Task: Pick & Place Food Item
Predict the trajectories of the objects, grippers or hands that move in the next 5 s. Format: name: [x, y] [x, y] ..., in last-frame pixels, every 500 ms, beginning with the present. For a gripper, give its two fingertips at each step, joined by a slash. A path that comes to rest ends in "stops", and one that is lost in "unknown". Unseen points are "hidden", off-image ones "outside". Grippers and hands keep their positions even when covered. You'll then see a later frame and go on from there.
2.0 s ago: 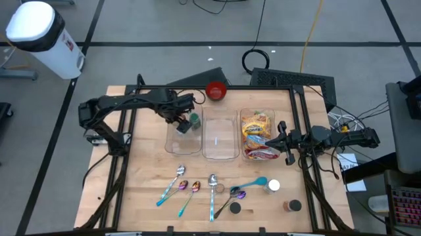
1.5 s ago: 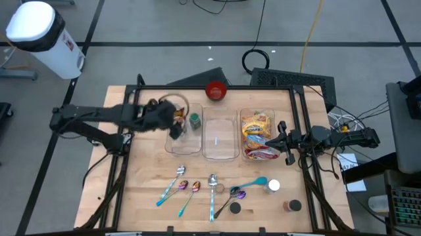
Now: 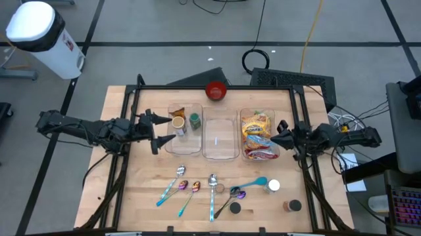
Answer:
white-capped spice jar: [272, 186] [272, 186] [272, 186] [272, 186] [272, 186] [272, 186] [272, 186] [271, 186] [270, 185] [265, 186] [262, 187]
robot's right gripper: [270, 140]/[270, 140] [276, 184]/[267, 176] [287, 210]/[288, 201] [295, 205]/[300, 197] [292, 207]/[297, 201] [294, 207]/[298, 201] [288, 205]/[292, 198] [279, 195]/[280, 187] [273, 188]/[274, 180] [269, 192]/[268, 184] [265, 191]/[261, 179]

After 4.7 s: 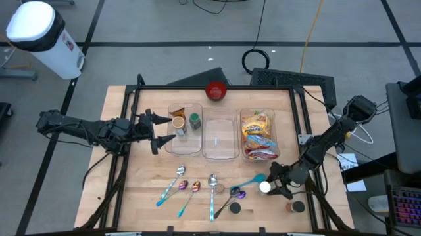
white-capped spice jar: [263, 187] [261, 186] [258, 184] [256, 183] [252, 180] [245, 175] [236, 167] [234, 161] [234, 162] [234, 161] [236, 157]
robot's left gripper: [173, 119]/[177, 135] [173, 119]/[177, 135] [173, 119]/[177, 135] [173, 119]/[177, 135] [173, 119]/[177, 135] [173, 119]/[177, 135] [188, 128]/[190, 142] [218, 146]/[217, 164] [235, 154]/[234, 172] [237, 158]/[236, 169] [240, 155]/[239, 166]
robot's right gripper: [267, 195]/[265, 184] [264, 192]/[260, 179] [260, 195]/[256, 182] [256, 191]/[253, 181] [254, 196]/[250, 187] [245, 183]/[242, 173] [235, 174]/[232, 164] [232, 168]/[230, 158] [232, 168]/[230, 158] [232, 168]/[230, 158] [240, 165]/[239, 154]

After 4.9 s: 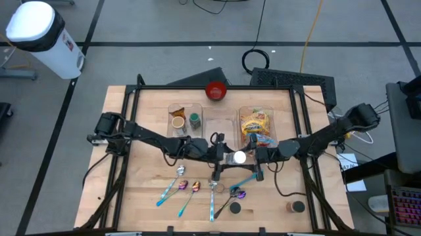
white-capped spice jar: [236, 158] [236, 152] [236, 153] [235, 156] [235, 158] [236, 156] [237, 154] [238, 153] [237, 153] [236, 152] [232, 150]
robot's left gripper: [239, 156]/[238, 167] [241, 150]/[241, 160] [241, 150]/[241, 160] [241, 151]/[240, 162] [241, 156]/[240, 166] [241, 153]/[240, 163] [241, 152]/[240, 164] [226, 148]/[226, 163] [234, 141]/[233, 156] [240, 145]/[239, 158] [237, 143]/[236, 154]
robot's right gripper: [235, 165]/[234, 154] [246, 163]/[245, 152] [241, 162]/[240, 151] [239, 162]/[239, 148] [242, 160]/[241, 147] [236, 164]/[234, 148] [232, 160]/[231, 150] [237, 160]/[236, 151] [236, 160]/[235, 151] [236, 160]/[235, 151] [236, 163]/[235, 150]

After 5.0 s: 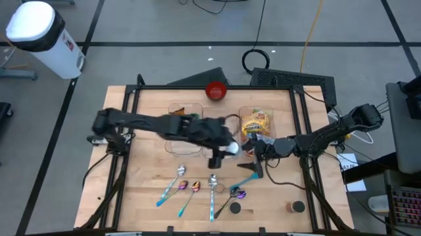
white-capped spice jar: [232, 149] [206, 134] [192, 129] [194, 128] [197, 127] stops
robot's left gripper: [236, 141]/[235, 152] [204, 127]/[206, 138] [194, 122]/[199, 129] [194, 121]/[198, 128] [196, 121]/[202, 127] [197, 120]/[205, 130] [199, 114]/[205, 127] [199, 116]/[205, 130] stops
robot's right gripper: [237, 165]/[235, 151] [243, 164]/[240, 147] [243, 161]/[241, 144] [243, 161]/[241, 144] [243, 161]/[241, 144] [243, 161]/[241, 144] [243, 160]/[241, 144] [248, 172]/[242, 159] [253, 188]/[243, 174] [285, 200]/[292, 185] [296, 212]/[306, 200]

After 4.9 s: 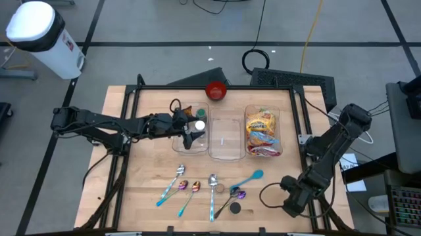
black-capped red spice jar: hidden hidden [271, 199] [253, 180] [234, 161] [230, 157] [231, 149] [224, 138] [226, 140] [228, 143] [229, 146]
robot's left gripper: [199, 118]/[205, 132] [199, 118]/[205, 132] [199, 119]/[205, 131] [210, 134]/[212, 146] [228, 146]/[226, 162] [235, 149]/[233, 163] [237, 148]/[237, 154] [233, 140]/[231, 146] [234, 141]/[232, 148] [238, 143]/[237, 150] [238, 149]/[236, 157]
robot's right gripper: [295, 211]/[306, 198] [297, 210]/[304, 201] [283, 205]/[287, 198] [260, 176]/[262, 167] [241, 163]/[240, 153] [236, 162]/[235, 152] [248, 156]/[250, 139] [244, 150]/[248, 134] [240, 148]/[242, 133] [223, 155]/[224, 138] [222, 153]/[223, 142]

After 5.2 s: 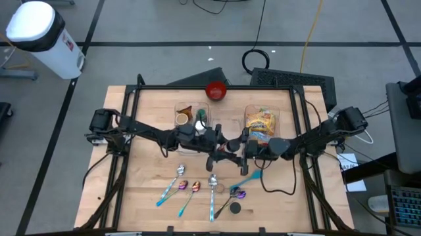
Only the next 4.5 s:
black-capped red spice jar: [230, 147] hidden [197, 186] [195, 187] [192, 189] [196, 187] [200, 186] [200, 186] [199, 186] hidden
robot's left gripper: [238, 149]/[236, 157] [226, 136]/[226, 152] [223, 126]/[226, 145] [212, 133]/[214, 150] [194, 169]/[190, 185] [197, 172]/[189, 186] [197, 172]/[194, 178] [197, 163]/[196, 167] [210, 172]/[201, 182] [210, 180]/[198, 186]
robot's right gripper: [222, 154]/[222, 143] [221, 155]/[222, 148] [222, 153]/[222, 152] stops

